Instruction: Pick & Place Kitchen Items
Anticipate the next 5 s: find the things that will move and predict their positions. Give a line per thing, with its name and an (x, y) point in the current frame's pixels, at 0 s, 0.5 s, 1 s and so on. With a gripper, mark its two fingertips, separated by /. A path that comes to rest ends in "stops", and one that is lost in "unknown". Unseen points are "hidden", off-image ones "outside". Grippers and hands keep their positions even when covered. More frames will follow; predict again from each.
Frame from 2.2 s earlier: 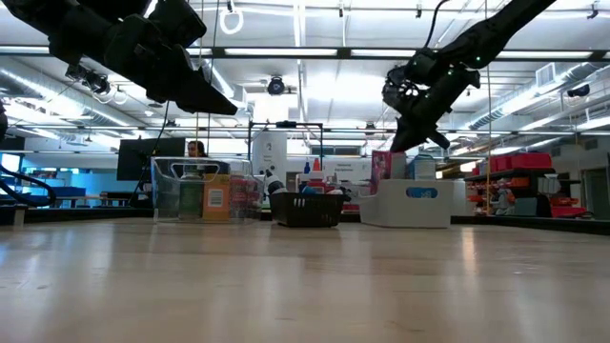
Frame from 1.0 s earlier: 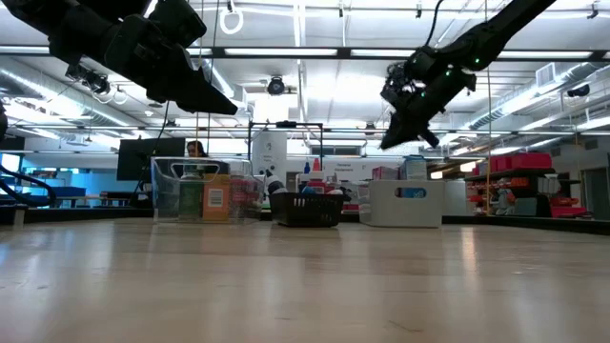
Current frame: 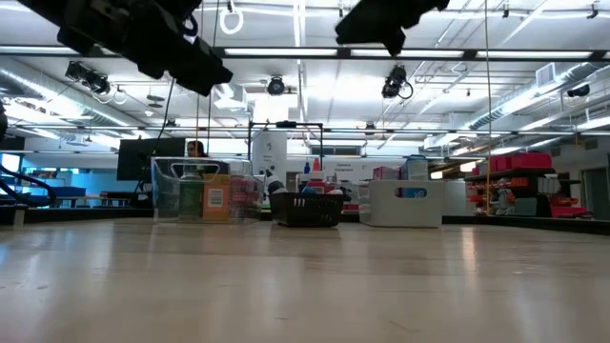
robot's left gripper: (231, 79)/(216, 68) (182, 35)/(150, 16) (13, 46)/outside outside outside outside outside outside outside outside outside
robot's right gripper: (338, 28)/(339, 37) outside/(288, 8) (258, 5)/(264, 18) (256, 1)/(263, 8) (257, 8)/(264, 17) stops

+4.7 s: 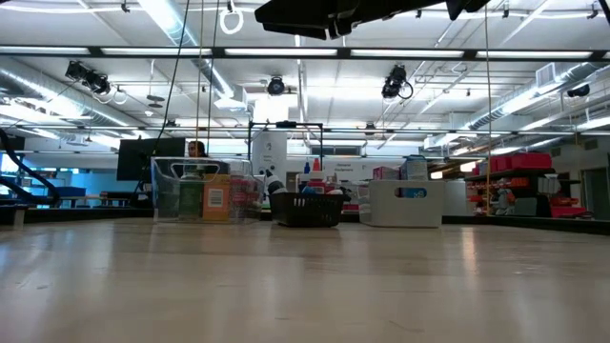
green Apple Jacks cereal box: hidden hidden (63, 139) (128, 126) (173, 119) (193, 116) (198, 116) (260, 86) (354, 63) (372, 132) (389, 162)
robot's left gripper: outside outside (63, 123)/(34, 117) (136, 112)/(115, 107) (180, 99)/(163, 97) (188, 97)/(173, 95) (192, 98)/(173, 95) (206, 53)/(199, 49) (177, 13)/(176, 2) (181, 19)/(177, 8) (186, 26)/(183, 19)
robot's right gripper: (257, 8)/(264, 18) outside/(263, 7) (223, 13)/(234, 37) (158, 35)/(178, 56) (154, 31)/(180, 60) (168, 53)/(186, 64) (173, 60)/(185, 68) (223, 57)/(235, 65) (319, 19)/(332, 22) (357, 99)/(372, 100) (373, 130)/(387, 130)

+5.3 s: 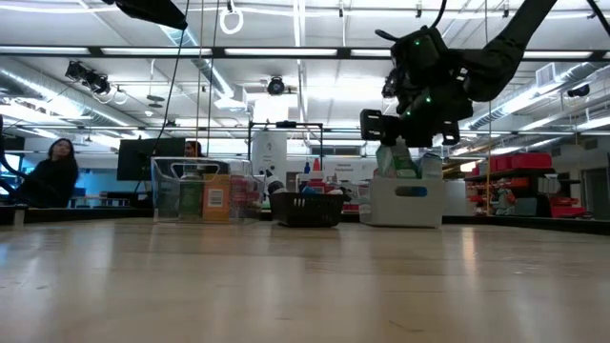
green Apple Jacks cereal box: (396, 170) (396, 176) (394, 180) stops
robot's left gripper: (186, 26)/(183, 19) (186, 26)/(183, 19) (185, 26)/(182, 18) (181, 32)/(177, 23) (151, 15)/outside (145, 30)/(138, 13) (142, 32)/(129, 16) (147, 30)/(132, 15) (153, 47)/(142, 37) (166, 75)/(160, 70) (168, 87)/(161, 81)
robot's right gripper: (385, 138)/(399, 139) (383, 143)/(401, 144) (379, 142)/(403, 142) (363, 88)/(387, 92) outside/(372, 8) outside outside outside (519, 0)/(484, 26) (530, 3)/(491, 25) (524, 28)/(487, 51)

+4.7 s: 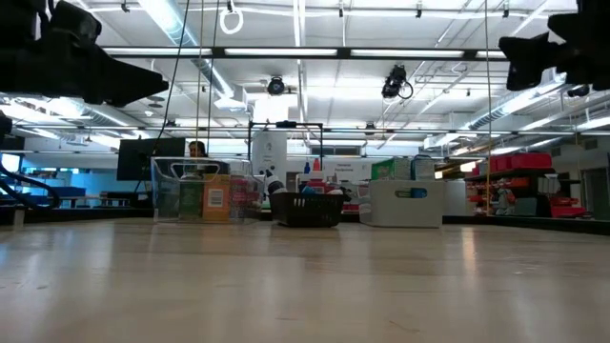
robot's right gripper: (551, 3)/(501, 27) (501, 78)/(477, 94) stops

